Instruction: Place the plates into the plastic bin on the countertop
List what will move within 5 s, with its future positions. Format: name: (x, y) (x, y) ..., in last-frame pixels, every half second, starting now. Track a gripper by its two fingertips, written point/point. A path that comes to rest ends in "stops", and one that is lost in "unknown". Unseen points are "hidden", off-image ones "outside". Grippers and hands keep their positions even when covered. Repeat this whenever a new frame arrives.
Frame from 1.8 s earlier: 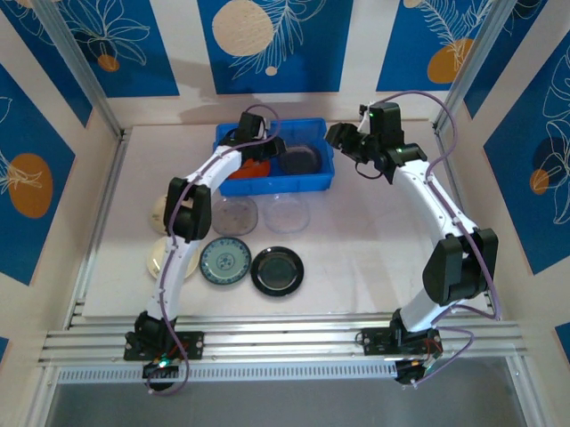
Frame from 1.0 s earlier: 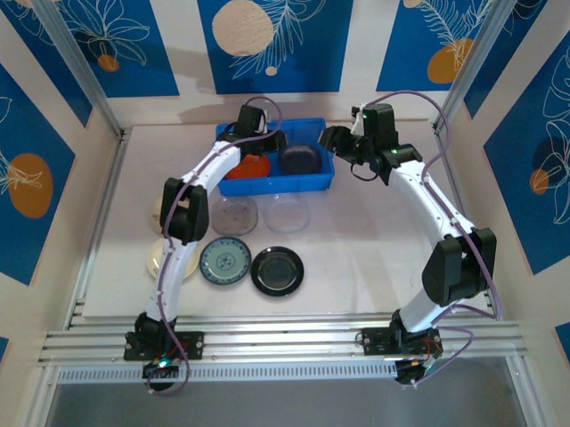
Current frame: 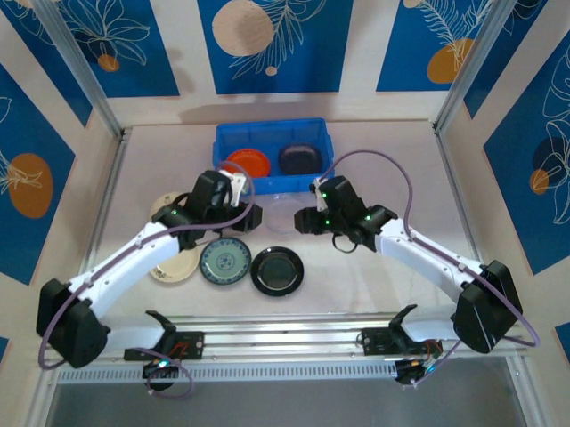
black round plate: (277, 271) (277, 271) (277, 271) (277, 271) (277, 271) (279, 271) (283, 267) (284, 255) (282, 241) (271, 182) (260, 137)
robot's left gripper: (248, 211)/(261, 214) (236, 246)/(248, 248) (235, 254)/(247, 255) (237, 252)/(248, 253) (237, 254)/(248, 255) (239, 254)/(250, 255) (245, 255)/(256, 257) (263, 250)/(265, 250) (263, 242)/(264, 242) (241, 230)/(264, 233) (227, 221)/(248, 216)
robot's right gripper: (300, 219)/(314, 216) (308, 253)/(318, 253) (301, 264)/(310, 264) (298, 271)/(306, 271) (298, 271)/(304, 271) (302, 271)/(305, 272) (311, 262)/(312, 262) (307, 254)/(308, 254) (303, 240)/(303, 240) (297, 172)/(298, 172) (278, 133)/(279, 134)

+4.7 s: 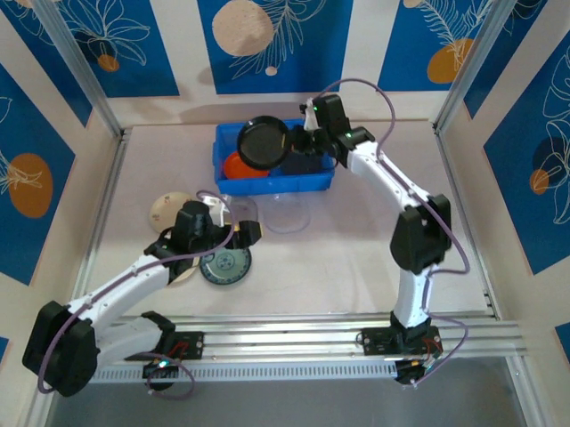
black round plate: (264, 142) (257, 139) (252, 154) (249, 157) (250, 161) (249, 164) stops
robot's left gripper: (237, 227)/(260, 227) (218, 212)/(239, 206) (208, 209)/(228, 197) (208, 211)/(228, 200) (210, 212)/(230, 201) (211, 212)/(231, 201) (211, 212)/(231, 202) (216, 210)/(236, 202) (230, 207)/(253, 204) (245, 216)/(266, 215) (247, 217)/(267, 216)
robot's right gripper: (287, 144)/(287, 144) (275, 139)/(276, 139) (269, 155)/(270, 155) (264, 155)/(267, 157) (262, 155)/(271, 158) (263, 161)/(272, 164) (263, 160)/(273, 162) (274, 136)/(284, 137) (293, 162)/(304, 164) (308, 209)/(320, 212) (309, 217)/(317, 219)

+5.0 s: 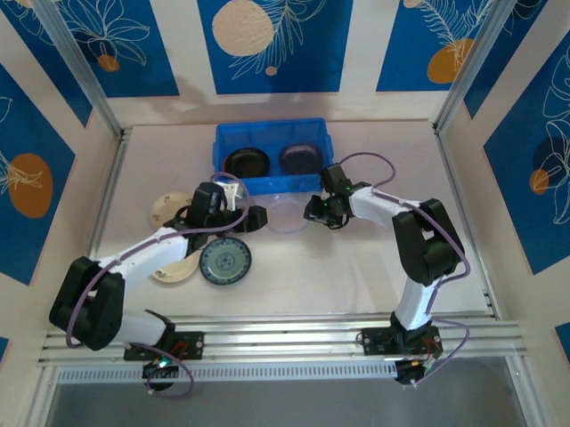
clear square plate: (286, 213) (286, 213) (286, 214) (286, 216) (284, 215) (282, 214) (281, 209) (285, 188) (295, 147) (300, 141) (301, 149)
robot's left gripper: (247, 217)/(267, 216) (248, 219)/(267, 217) (248, 219)/(267, 218) (249, 221)/(267, 218) (255, 220)/(264, 218) (256, 219)/(264, 217) (260, 213)/(261, 213) (262, 185)/(263, 185) (273, 141)/(274, 141) (281, 141)/(281, 141) (283, 150)/(284, 149)
robot's right gripper: (309, 217)/(317, 219) (308, 221)/(314, 222) (308, 218)/(308, 219) (313, 223)/(313, 223) (307, 220)/(307, 221) (305, 217)/(306, 218) (306, 217)/(307, 217) (331, 193)/(342, 199) (343, 188)/(353, 194) stops

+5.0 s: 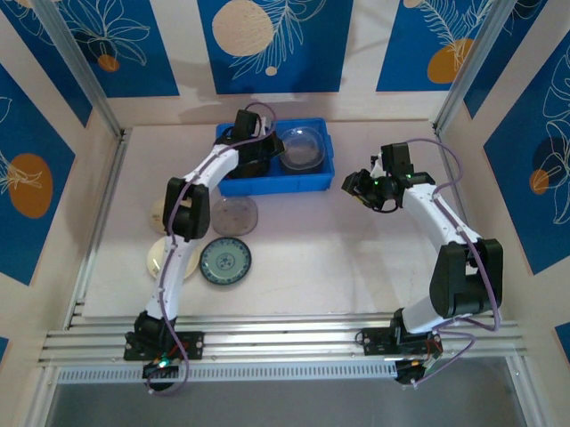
robot's left gripper: (283, 150)/(284, 149) (281, 148)/(287, 144) (275, 152)/(285, 147) (277, 151)/(283, 148) (284, 150)/(288, 148) (286, 150)/(290, 148) (288, 153)/(291, 151) (278, 147)/(290, 142) (225, 145)/(255, 141) (166, 202)/(196, 192) (147, 235)/(167, 214)
robot's right gripper: (345, 189)/(355, 196) (344, 189)/(354, 196) (344, 188)/(353, 195) (343, 187)/(352, 194) (343, 188)/(352, 195) (343, 188)/(352, 194) (343, 189)/(351, 195) (336, 182)/(345, 188) (307, 185)/(317, 188) (298, 195)/(309, 197) (291, 195)/(301, 198)

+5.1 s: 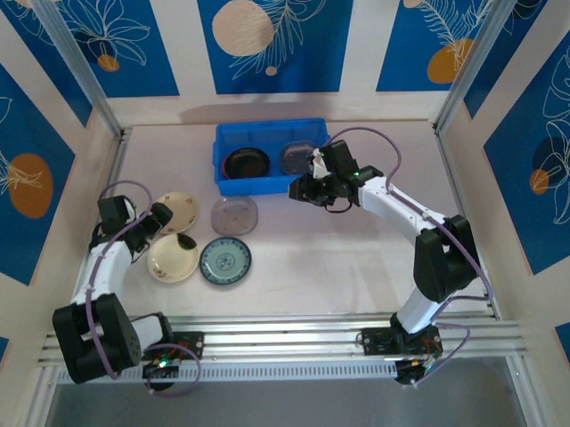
cream floral plate: (175, 213) (175, 213) (175, 213) (175, 213) (176, 210) (173, 201) (187, 182) (227, 172) (248, 179) (264, 181) (260, 167)
robot's left gripper: (148, 235)/(166, 214) (150, 236)/(162, 222) (152, 233)/(160, 223) (155, 228)/(160, 221) (157, 225)/(159, 223) (153, 214)/(153, 213) (141, 181)/(142, 181) (219, 182)/(220, 182) (240, 184)/(240, 184) (241, 183)/(241, 183) (228, 189)/(242, 184)
robot's right gripper: (291, 195)/(301, 198) (290, 196)/(300, 199) (293, 195)/(302, 197) (294, 195)/(303, 197) (294, 196)/(303, 199) (294, 194)/(303, 196) (295, 182)/(304, 185) (290, 171)/(302, 173) (290, 174)/(298, 175) (288, 184)/(292, 184) (287, 168)/(288, 168)

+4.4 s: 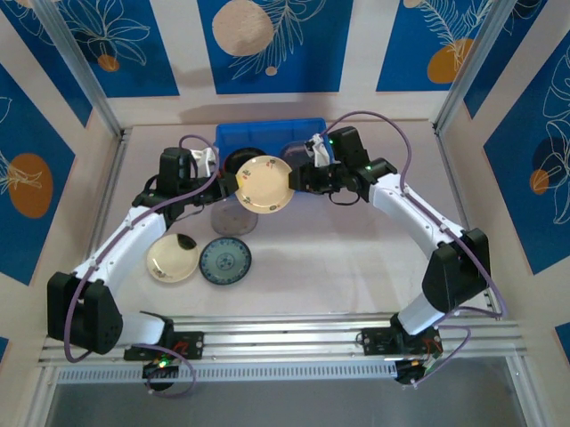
cream floral plate: (265, 184) (261, 170) (257, 156) (253, 148) (250, 157) (248, 162) stops
robot's left gripper: (241, 184)/(241, 183) (232, 188)/(245, 183) (212, 192)/(230, 187) (213, 196)/(230, 191) (211, 200)/(226, 194) (211, 201)/(226, 195) (212, 201)/(227, 195) (215, 200)/(229, 194) (217, 198)/(231, 191) (217, 200)/(230, 193) (213, 205)/(233, 195)
robot's right gripper: (287, 184)/(294, 185) (289, 174)/(289, 174) (279, 144)/(280, 144) (276, 151)/(276, 151) (270, 161)/(270, 161) (264, 159)/(270, 163) (264, 160)/(274, 164) (267, 157)/(277, 159) (271, 142)/(282, 142) (276, 187)/(288, 185) (273, 204)/(288, 203)

